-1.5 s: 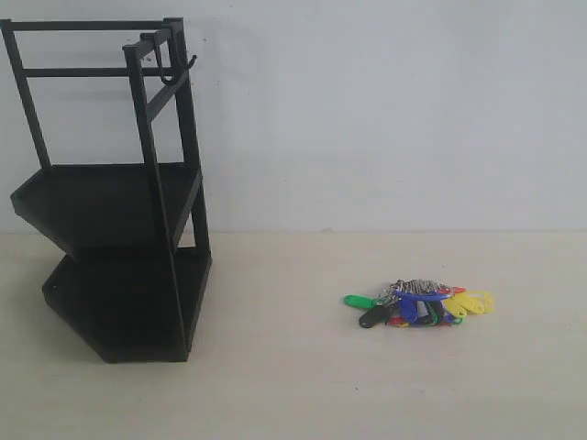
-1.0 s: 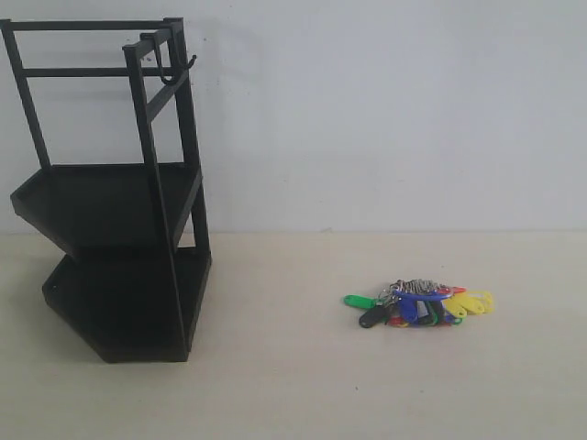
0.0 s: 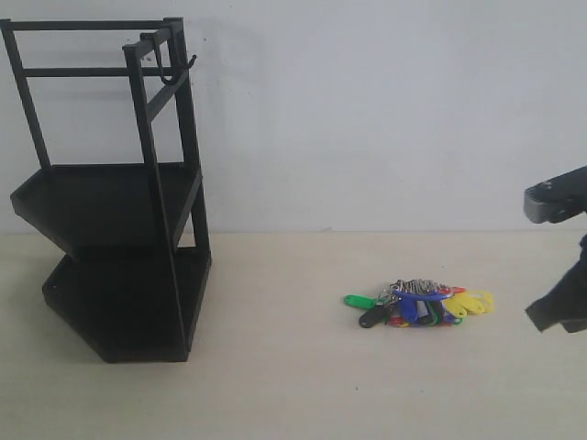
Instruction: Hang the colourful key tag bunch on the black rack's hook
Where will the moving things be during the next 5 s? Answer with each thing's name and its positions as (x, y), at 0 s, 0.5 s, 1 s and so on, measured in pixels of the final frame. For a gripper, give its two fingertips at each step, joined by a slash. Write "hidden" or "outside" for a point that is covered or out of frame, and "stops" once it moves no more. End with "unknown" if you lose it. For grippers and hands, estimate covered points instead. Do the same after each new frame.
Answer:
colourful key tag bunch: (419, 303) (419, 303) (419, 303) (422, 300) (430, 291) (437, 281) (450, 257) (466, 223) (461, 200) (426, 198) (335, 163)
robot's right gripper: (569, 321)/(574, 318) (441, 303)/(470, 283) (393, 308)/(417, 285) (400, 305)/(425, 284) (410, 304)/(414, 301) (419, 262)/(421, 260) (486, 139)/(490, 137) (504, 114)/(508, 111) (470, 102)/(474, 100) (458, 103)/(462, 100) (298, 49)/(303, 48)

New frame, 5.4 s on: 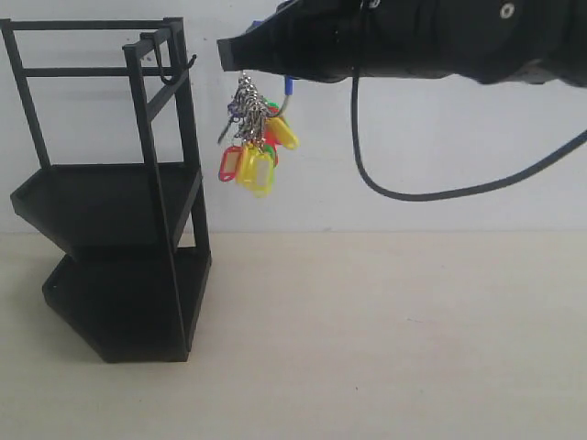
colourful key tag bunch: (258, 124) (190, 119) (182, 137) (185, 148) (186, 159) stops
robot's right gripper: (263, 41)/(267, 41) (202, 44)/(206, 43) (176, 61)/(180, 60) (175, 75)/(180, 74) (158, 80)/(194, 67) (154, 37)/(200, 24) (210, 100)/(211, 100) (298, 249)/(298, 249) (386, 427)/(386, 427) (392, 403)/(392, 403) (555, 372)/(556, 372)

